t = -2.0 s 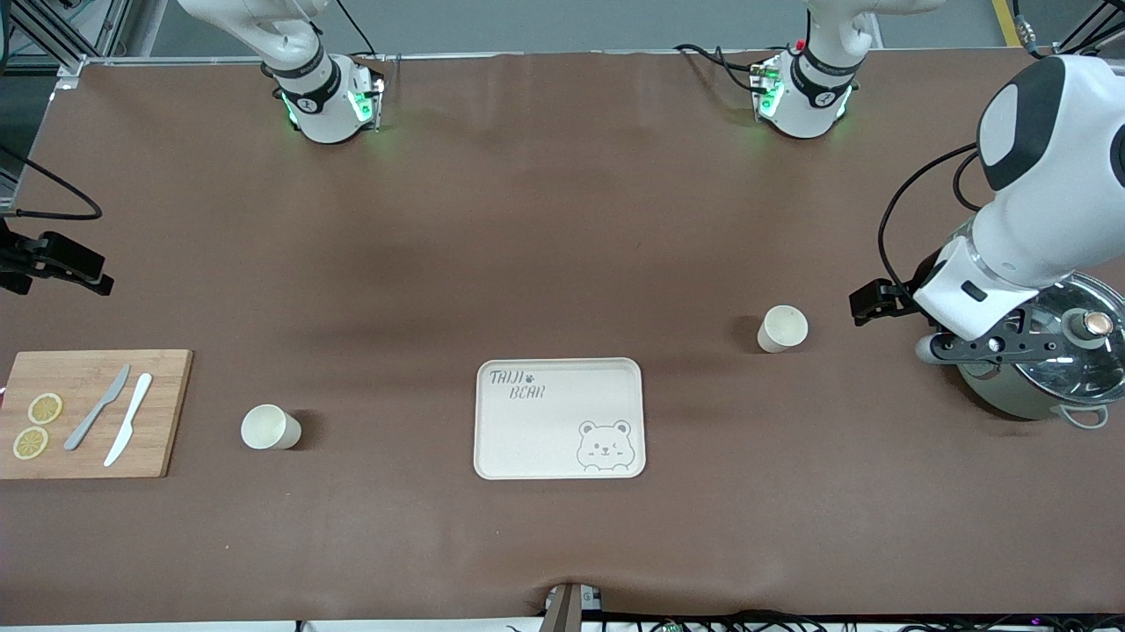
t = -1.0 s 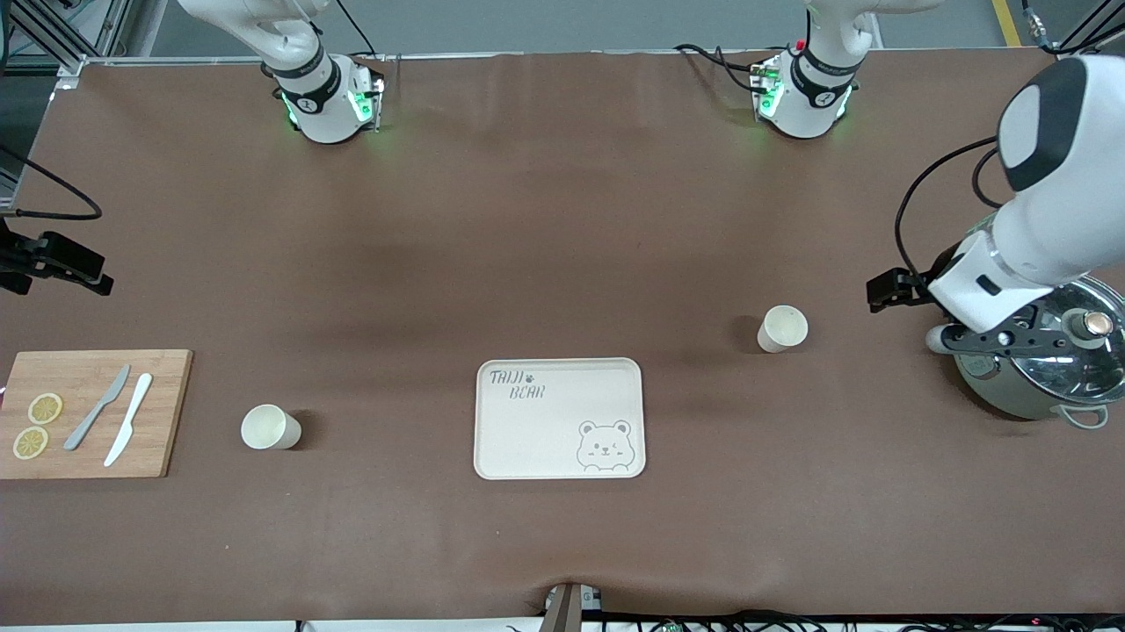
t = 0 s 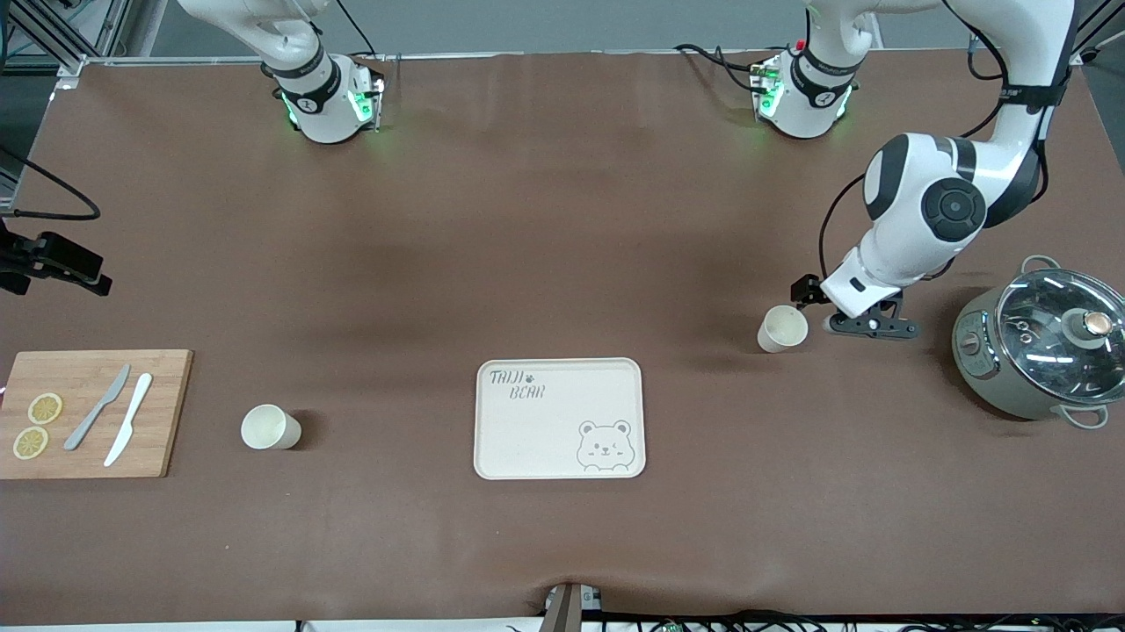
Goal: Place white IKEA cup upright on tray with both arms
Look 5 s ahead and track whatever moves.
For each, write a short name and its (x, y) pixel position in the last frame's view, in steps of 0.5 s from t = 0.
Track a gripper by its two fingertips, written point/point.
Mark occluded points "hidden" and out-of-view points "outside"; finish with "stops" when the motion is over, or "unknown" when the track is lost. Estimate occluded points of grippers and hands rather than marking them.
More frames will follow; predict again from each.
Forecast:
white cup: (782, 328) (782, 328) (782, 328) (781, 328) (780, 334) (751, 355) (713, 371) (669, 379) (624, 387) (603, 392) (603, 393)
robot's left gripper: (800, 305)/(851, 310) (784, 326)/(832, 331) (780, 331)/(826, 336) (775, 335)/(819, 340) (786, 343)/(797, 344) (778, 364)/(780, 364) (697, 380)/(699, 379) (628, 398)/(630, 398) (616, 394)/(617, 394) (606, 400)/(626, 394) (603, 397)/(651, 380)
robot's right gripper: (30, 288)/(106, 289) (38, 290)/(113, 291) (72, 323)/(144, 322) (121, 375)/(184, 374) (151, 411)/(208, 407) (175, 429)/(229, 421) (194, 427)/(244, 420) (219, 429)/(266, 422) (226, 434)/(273, 428) (226, 438)/(273, 431) (244, 438)/(270, 434)

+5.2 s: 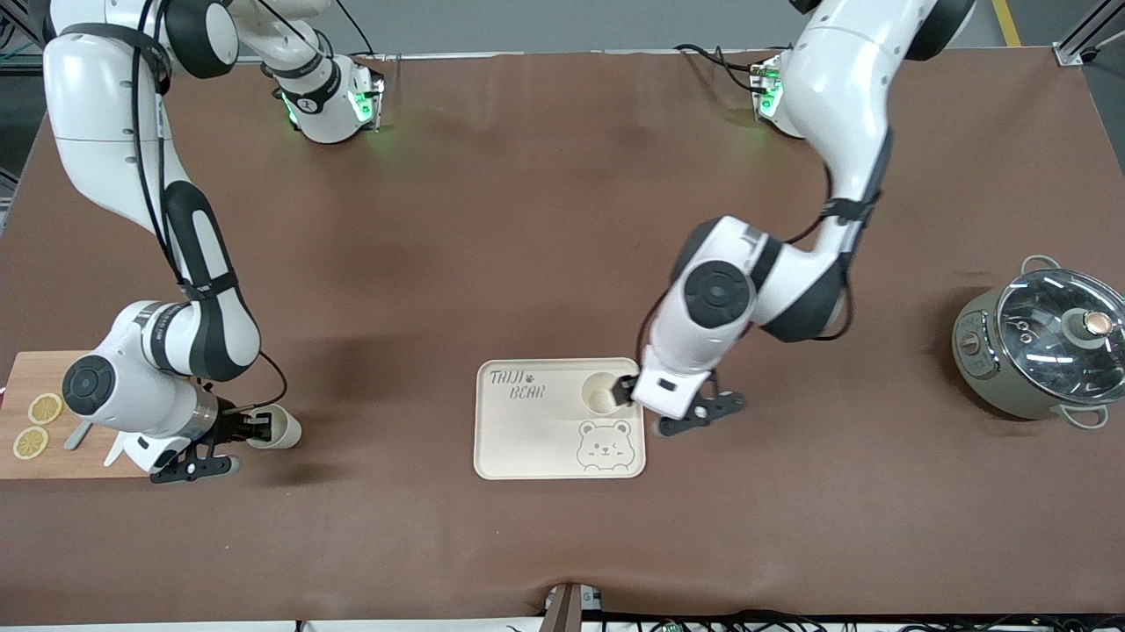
white cup: (271, 427) (320, 414) (369, 401) (423, 389) (498, 385) (508, 390) (518, 396) stops
robot's left gripper: (628, 399)/(678, 382) (807, 404)/(866, 396) (925, 361)/(993, 362) (923, 289)/(993, 297) (879, 286)/(947, 301) (884, 294)/(952, 302) (892, 300)/(957, 296) (925, 303)/(991, 303) (916, 305)/(984, 306) (921, 300)/(990, 305) (925, 298)/(995, 303)
robot's right gripper: (254, 438)/(268, 435) (260, 437)/(262, 437) (279, 415)/(281, 415) (418, 383)/(420, 383) (480, 384)/(482, 385) (491, 400)/(493, 400) (500, 398)/(502, 398) (508, 400)/(510, 400) (498, 399)/(518, 404) (472, 373)/(521, 385) (410, 290)/(470, 305)

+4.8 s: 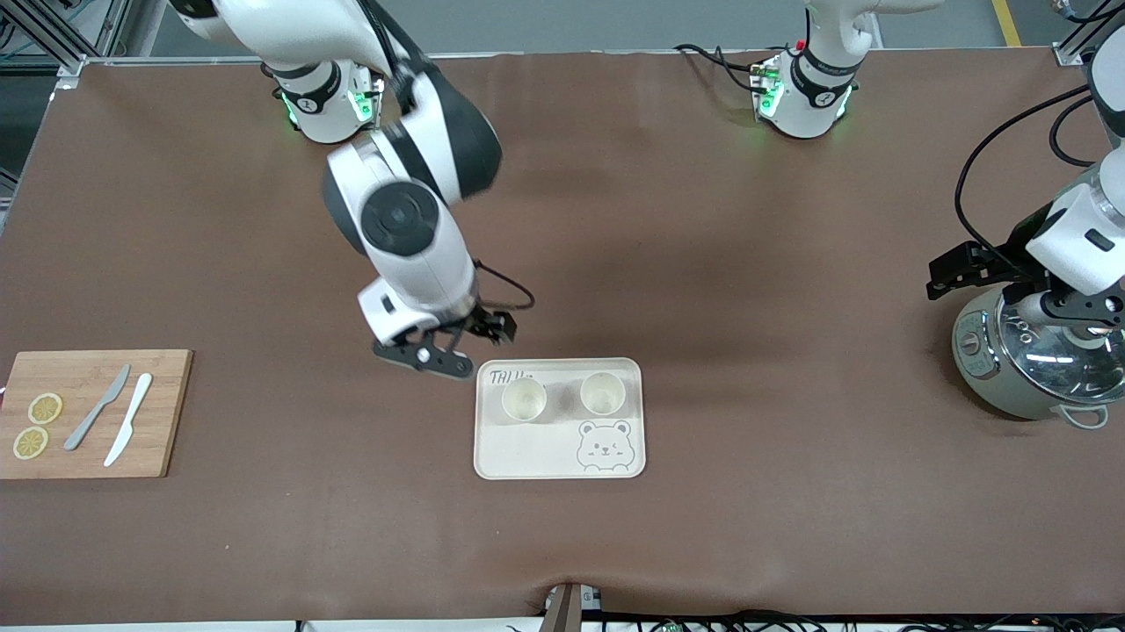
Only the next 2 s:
robot's left gripper: (931, 294)/(1001, 299) (921, 299)/(993, 306) (899, 285)/(971, 297) stops
robot's right gripper: (438, 322)/(494, 336) (325, 266)/(391, 280) (127, 235)/(198, 239) (30, 249)/(102, 247) (26, 252)/(99, 249)

